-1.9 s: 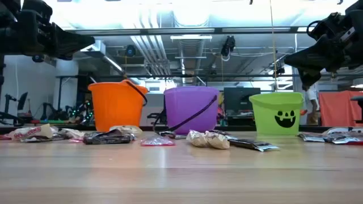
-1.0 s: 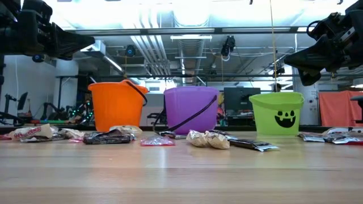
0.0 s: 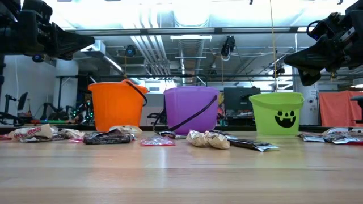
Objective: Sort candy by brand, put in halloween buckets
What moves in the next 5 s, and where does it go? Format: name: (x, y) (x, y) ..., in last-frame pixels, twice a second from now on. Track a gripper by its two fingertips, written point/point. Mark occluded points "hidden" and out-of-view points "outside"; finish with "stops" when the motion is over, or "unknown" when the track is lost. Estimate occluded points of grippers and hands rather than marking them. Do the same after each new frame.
dark brown chocolate bar: (220, 134) (220, 134) (220, 134) (220, 134) (220, 134) (220, 134) (220, 134) (215, 128) (203, 113) (204, 95) (223, 66)
robot's left gripper: (94, 40)/(94, 40) (94, 40)/(94, 40) (93, 32)/(93, 32) (92, 19)/(92, 19) (110, 24)/(110, 24) (124, 42)/(124, 42) (120, 43)/(120, 43) (123, 42)/(123, 42) (131, 35)/(131, 35) (141, 34)/(141, 34) (145, 20)/(145, 20)
robot's right gripper: (286, 70)/(286, 70) (286, 69)/(285, 69) (285, 51)/(284, 52) (262, 48)/(262, 49) (247, 74)/(247, 75) (225, 95)/(225, 96) (216, 126)/(219, 126) (220, 142)/(222, 141) (213, 125)/(213, 124) (197, 98)/(197, 98) (228, 70)/(228, 70)

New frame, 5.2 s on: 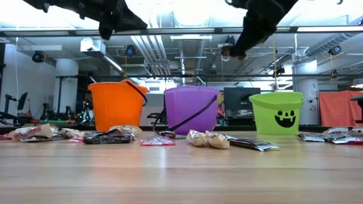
dark brown chocolate bar: (233, 52) (246, 57) (262, 61) (268, 84) (272, 88) hidden hidden hidden hidden hidden hidden
red candy packet: (158, 141) (158, 141) (158, 141) (158, 141) (158, 141) (159, 141) (161, 141) (162, 141) (170, 103) (178, 64) (184, 51)
robot's left gripper: (148, 27)/(148, 27) (156, 32)/(156, 32) (142, 49)/(142, 49) (143, 60)/(143, 60) (138, 78)/(138, 78) (142, 95)/(141, 92) (160, 125)/(156, 124) (160, 143)/(158, 148) (155, 150)/(155, 151) (162, 99)/(162, 99) (183, 48)/(183, 48)
robot's right gripper: (232, 55)/(232, 55) (249, 62)/(249, 62) (265, 66)/(265, 66) (269, 86)/(271, 86) (265, 82)/(271, 82) (248, 68)/(252, 72) (249, 68)/(254, 71) (249, 71)/(253, 74) (249, 73)/(254, 75) (250, 75)/(255, 77) (247, 72)/(251, 74)

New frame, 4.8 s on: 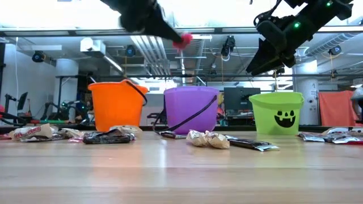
red candy packet: (183, 41) (185, 67) hidden hidden hidden hidden hidden hidden hidden hidden hidden
dark brown chocolate bar: (312, 137) (312, 137) (312, 137) (312, 137) (312, 137) (312, 137) (313, 137) (306, 130) (274, 100) (233, 59) (247, 55)
robot's left gripper: (183, 39)/(183, 39) (186, 68)/(186, 68) (185, 92)/(186, 92) (188, 77)/(189, 78) (179, 48)/(178, 47) (160, 22)/(159, 19) (153, 33)/(152, 31) (153, 34)/(153, 32) (154, 36)/(153, 33) (163, 55)/(163, 55) (147, 57)/(147, 57)
robot's right gripper: (247, 72)/(252, 75) (247, 72)/(252, 74) (247, 71)/(252, 76) (249, 73)/(254, 78) (269, 76)/(275, 85) (304, 122)/(314, 124) (301, 141)/(311, 140) (299, 138)/(301, 138) (256, 93)/(256, 94) (223, 61)/(223, 61) (237, 69)/(237, 69)

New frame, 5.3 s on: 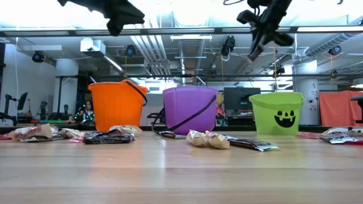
dark brown chocolate bar: (255, 53) (262, 65) (269, 77) (275, 87) hidden hidden hidden hidden hidden hidden hidden
red candy packet: (98, 138) (98, 138) (98, 138) (98, 138) (98, 138) (98, 138) (98, 138) (98, 138) (98, 138) (99, 134) (102, 128)
robot's left gripper: (144, 20)/(144, 16) (130, 43)/(130, 42) (128, 54)/(128, 54) (117, 62)/(118, 62) (117, 61)/(117, 61) (111, 52)/(112, 49) (87, 61)/(87, 57) (86, 109)/(85, 107) (94, 125)/(93, 125) (91, 145)/(90, 146) (93, 131)/(93, 131)
robot's right gripper: (253, 54)/(253, 54) (268, 79)/(269, 79) (270, 95)/(270, 95) (267, 99)/(267, 99) (269, 98)/(270, 98) (262, 98)/(267, 99) (256, 87)/(263, 89) (252, 79)/(261, 82) stops

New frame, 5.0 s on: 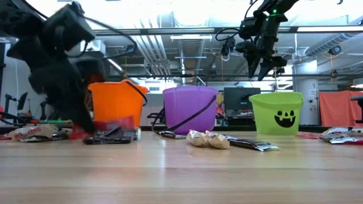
red candy packet: (102, 128) (119, 70) (155, 37) (179, 43) (187, 48) (190, 52) (192, 56) (195, 59) (197, 66) (199, 73) hidden
robot's left gripper: (93, 131)/(93, 131) (108, 61)/(108, 61) (152, 35)/(152, 35) (174, 46)/(174, 46) (181, 52)/(181, 52) (186, 56)/(186, 56) (186, 59)/(187, 58) (181, 64)/(183, 61) (150, 53)/(151, 49) (125, 37)/(126, 32) (115, 58)/(118, 52)
robot's right gripper: (251, 78)/(259, 81) (242, 77)/(249, 80) (208, 46)/(210, 52) (196, 33)/(195, 41) (192, 37)/(191, 44) (192, 49)/(192, 50) (196, 51)/(196, 52) (198, 56)/(198, 56) (191, 54)/(191, 54) (199, 72)/(199, 73) (197, 69)/(198, 73)

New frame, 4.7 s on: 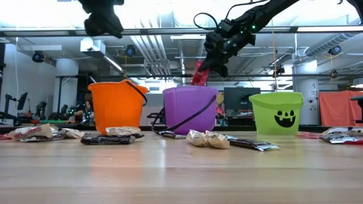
tan candy packet: (123, 131) (123, 131) (123, 131) (123, 131) (123, 131) (125, 131) (132, 124) (130, 67) hidden hidden hidden
orange bucket: (117, 107) (117, 107) (121, 107) (128, 107) stops
robot's left gripper: (121, 37)/(121, 32) (117, 77)/(120, 72) (123, 116)/(126, 115) (132, 109)/(136, 107) (122, 109)/(126, 110) (118, 132)/(122, 133) (127, 133)/(128, 133) (130, 62)/(131, 61) (122, 75)/(125, 74) (126, 68)/(130, 66) (132, 52)/(134, 50)
robot's right gripper: (199, 71)/(199, 72) (197, 65)/(199, 71) (197, 51)/(200, 58) (198, 50)/(201, 57) (198, 51)/(201, 58) (199, 52)/(201, 58) (199, 52)/(201, 58) (199, 53)/(202, 59) (203, 56)/(205, 62) (215, 62)/(218, 69) (284, 50)/(290, 57)

